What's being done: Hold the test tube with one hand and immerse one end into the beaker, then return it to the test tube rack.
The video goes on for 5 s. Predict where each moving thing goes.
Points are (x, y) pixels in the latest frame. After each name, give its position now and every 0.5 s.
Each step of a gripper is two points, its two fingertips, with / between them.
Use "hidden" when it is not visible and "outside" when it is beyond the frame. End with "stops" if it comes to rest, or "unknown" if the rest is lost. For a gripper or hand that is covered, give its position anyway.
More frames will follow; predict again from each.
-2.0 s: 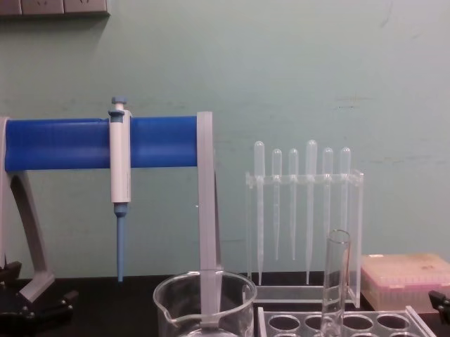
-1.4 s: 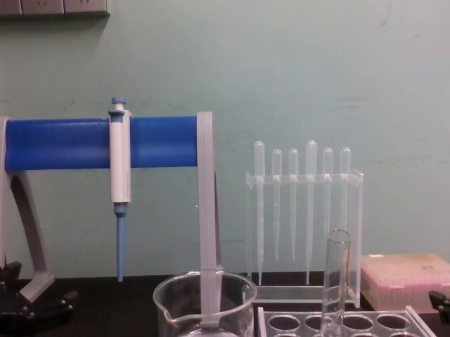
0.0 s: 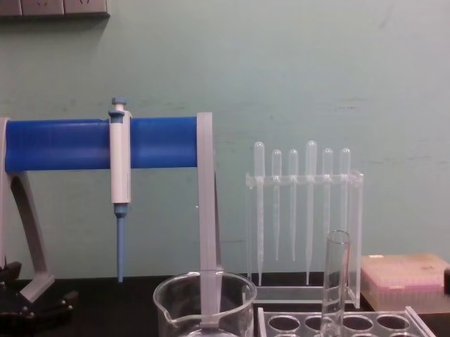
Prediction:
glass test tube: (332, 318) (332, 318) (332, 318) (332, 318) (332, 318) (334, 317) (335, 307) (331, 264) (329, 206) (330, 179) (330, 179)
robot's right gripper: outside (379, 334)/(419, 286) (303, 301)/(346, 258) (288, 303)/(333, 258) (293, 295)/(328, 262) (307, 284)/(319, 272) (308, 283)/(319, 273) (299, 229)/(308, 221) (302, 168)/(309, 162) (302, 145)/(309, 140) (302, 145)/(309, 140)

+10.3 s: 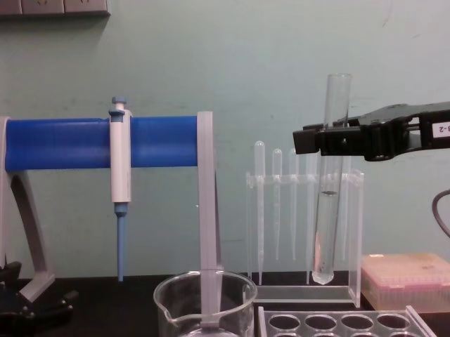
glass test tube: (330, 179) (330, 179) (330, 179) (330, 179) (330, 179) (330, 179) (288, 152) (210, 160) (210, 221) (211, 267) (211, 284)
robot's right gripper: (302, 145)/(309, 139) (302, 145)/(309, 139) (302, 145)/(309, 139) (302, 145)/(309, 139) (302, 145)/(309, 139) (302, 145)/(309, 139) (257, 119)/(265, 113) (181, 128)/(190, 123) (179, 183)/(188, 177) (184, 238)/(193, 231) (180, 254)/(190, 246)

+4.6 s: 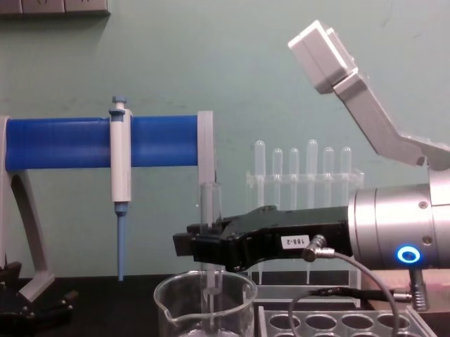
glass test tube: (212, 276) (211, 286) (211, 294) stops
robot's right gripper: (182, 245)/(192, 237) (181, 257)/(191, 249) (181, 269)/(191, 262) stops

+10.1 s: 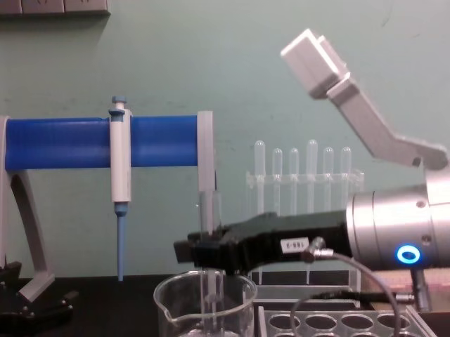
glass test tube: (212, 283) (215, 214) (232, 161) (302, 169) (341, 205) (353, 241) (343, 252) (335, 262) (332, 286) (332, 304) (334, 310)
robot's right gripper: (183, 255)/(193, 248) (182, 185)/(192, 179) (195, 108)/(206, 103) (270, 118)/(280, 113) (309, 170)/(319, 164) (327, 200)/(337, 194) (317, 208)/(326, 202) (308, 216)/(318, 210) (304, 250)/(314, 243) (303, 267)/(313, 261) (303, 266)/(314, 259)

